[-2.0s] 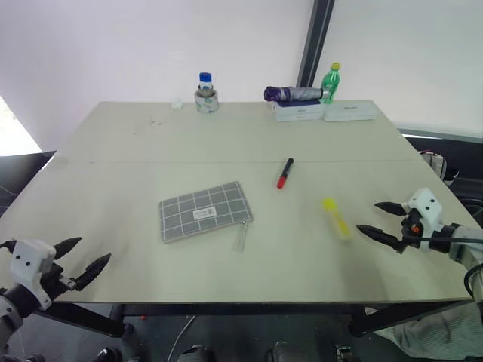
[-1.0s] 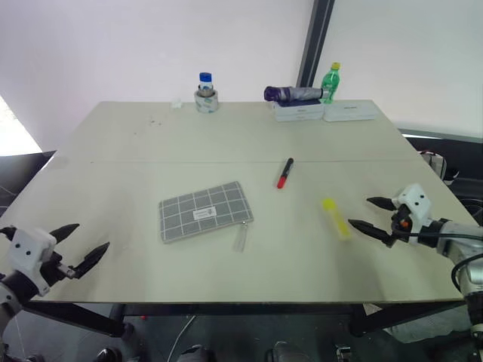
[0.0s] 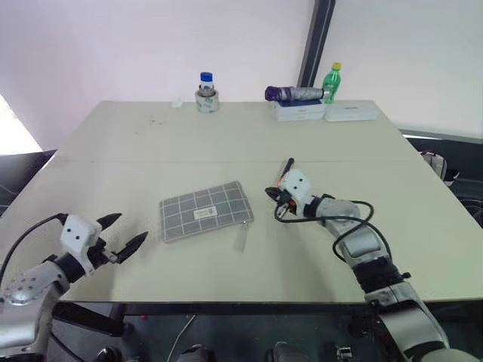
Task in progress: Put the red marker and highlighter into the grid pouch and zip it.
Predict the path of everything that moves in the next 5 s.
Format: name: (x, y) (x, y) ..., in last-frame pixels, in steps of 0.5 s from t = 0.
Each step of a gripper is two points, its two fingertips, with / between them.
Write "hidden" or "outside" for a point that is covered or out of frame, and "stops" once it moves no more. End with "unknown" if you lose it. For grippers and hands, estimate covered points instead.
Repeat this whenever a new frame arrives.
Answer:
grey grid pouch: (205, 211) (205, 211) (202, 212) (196, 213) (191, 214) (189, 214) (189, 214) (191, 214) (200, 211) (203, 209) (205, 213)
left gripper: (122, 214)/(148, 232) (132, 216)/(153, 242) (140, 215)/(158, 243) (144, 213)/(160, 242) (148, 211)/(163, 242) (139, 216)/(154, 246) (125, 218)/(135, 251) (143, 207)/(148, 239) (157, 215)/(159, 238) (164, 223)/(163, 230) (165, 230)/(163, 235)
right gripper: (265, 190)/(269, 188) (265, 194)/(269, 192) (258, 200)/(262, 198) (247, 205)/(251, 203) (236, 210)/(240, 208) (241, 208)/(245, 206) (250, 204)/(254, 201) (250, 205)/(254, 202) (246, 206)/(250, 203) (246, 206)/(250, 204) (253, 206)/(257, 204)

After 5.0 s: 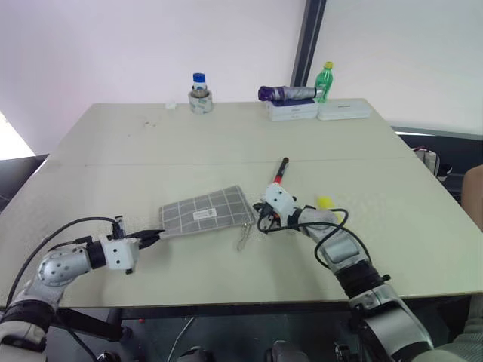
grey grid pouch: (205, 213) (208, 220) (195, 228) (191, 208) (192, 193) (198, 191) (201, 191) (202, 189) (204, 188) (208, 191) (215, 197)
left gripper: (165, 230)/(163, 235) (167, 238)/(165, 244) (173, 235)/(171, 256) (168, 217)/(169, 228) (169, 204)/(173, 207) (174, 201)/(179, 204) (177, 201)/(181, 204) (178, 199)/(182, 202) (179, 197)/(183, 200) (185, 201)/(189, 204) (196, 208)/(198, 212)
right gripper: (253, 206)/(257, 204) (254, 207)/(257, 205) (239, 217)/(243, 215) (255, 201)/(258, 199) (255, 195)/(260, 190) (234, 201)/(248, 190) (225, 200)/(240, 191) (221, 198)/(238, 188) (217, 195)/(236, 185) (218, 201)/(233, 192) (222, 215)/(230, 209)

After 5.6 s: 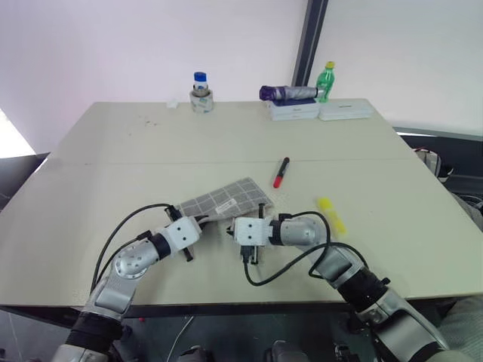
grey grid pouch: (223, 204) (229, 202) (232, 200) (232, 195) (220, 185) (212, 183) (205, 183) (206, 187) (207, 191) (211, 193) (214, 194)
red and black marker: (281, 173) (281, 173) (281, 173) (281, 173) (281, 173) (281, 173) (281, 170) (277, 168) (251, 194) (242, 198) (225, 202)
left gripper: (208, 216)/(208, 221) (212, 211)/(213, 217) (214, 209)/(217, 214) (212, 205)/(216, 210) (196, 200)/(200, 204) (187, 197)/(191, 201) (180, 196)/(184, 199) (180, 200)/(185, 203) (180, 200)/(185, 204) (183, 201)/(189, 205) (187, 202)/(192, 207)
right gripper: (226, 232)/(227, 228) (221, 236)/(222, 227) (218, 239)/(219, 221) (224, 241)/(225, 215) (250, 231)/(253, 204) (262, 204)/(271, 191) (275, 180)/(287, 178) (284, 178)/(289, 173) (264, 199)/(266, 192) (254, 203)/(256, 195) (237, 204)/(238, 197)

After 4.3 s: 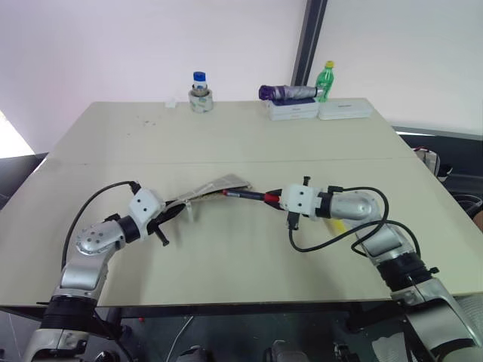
grey grid pouch: (208, 192) (215, 195) (213, 193) (217, 194) (220, 196) (221, 192) (223, 190) (226, 193) stops
red and black marker: (251, 195) (227, 203) (221, 200) (224, 199) (227, 198) (228, 192) (229, 189) (234, 193) stops
yellow highlighter: (331, 216) hidden hidden hidden (331, 216) (334, 218) (337, 219) (338, 219) (309, 207) (259, 199) (257, 205)
left gripper: (180, 200)/(186, 204) (188, 203)/(193, 207) (186, 201)/(191, 206) (189, 201)/(194, 206) (193, 201)/(198, 206) (193, 197)/(198, 202) (194, 195)/(199, 200) (197, 197)/(202, 202) stops
right gripper: (263, 201)/(266, 193) (240, 206)/(241, 198) (232, 201)/(234, 194) (233, 200)/(235, 183) (234, 199)/(236, 172) (287, 213)/(296, 192) (328, 227)/(342, 213) (328, 230)/(343, 218) (312, 219)/(321, 211) (266, 211)/(271, 198) (266, 219)/(271, 204)

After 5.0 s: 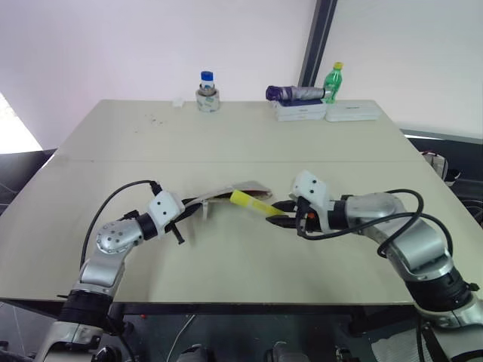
grey grid pouch: (228, 193) (231, 194) (233, 204) (235, 201) (243, 193) (246, 191) (256, 200) (259, 202) (247, 202) (230, 201) (223, 207)
red and black marker: (235, 195) (239, 195) hidden hidden (246, 193) (251, 187) hidden hidden hidden hidden hidden
yellow highlighter: (257, 205) (265, 206) (256, 215) (250, 211) (256, 201) (255, 193) (261, 201) (263, 203) (254, 206) hidden hidden
left gripper: (198, 198)/(203, 203) (200, 197)/(205, 202) (212, 210)/(214, 216) (217, 209)/(217, 215) (213, 201)/(217, 206) (215, 195)/(220, 200) (226, 200)/(229, 205) (229, 201)/(232, 207) (223, 204)/(224, 209) (205, 206)/(205, 211) (195, 207)/(201, 225)
right gripper: (266, 219)/(271, 204) (272, 219)/(278, 207) (266, 224)/(269, 210) (256, 219)/(257, 206) (249, 222)/(254, 183) (236, 246)/(247, 213) (222, 236)/(241, 216) (230, 221)/(238, 216) (242, 219)/(247, 216) (280, 219)/(285, 216) (285, 211)/(294, 201)

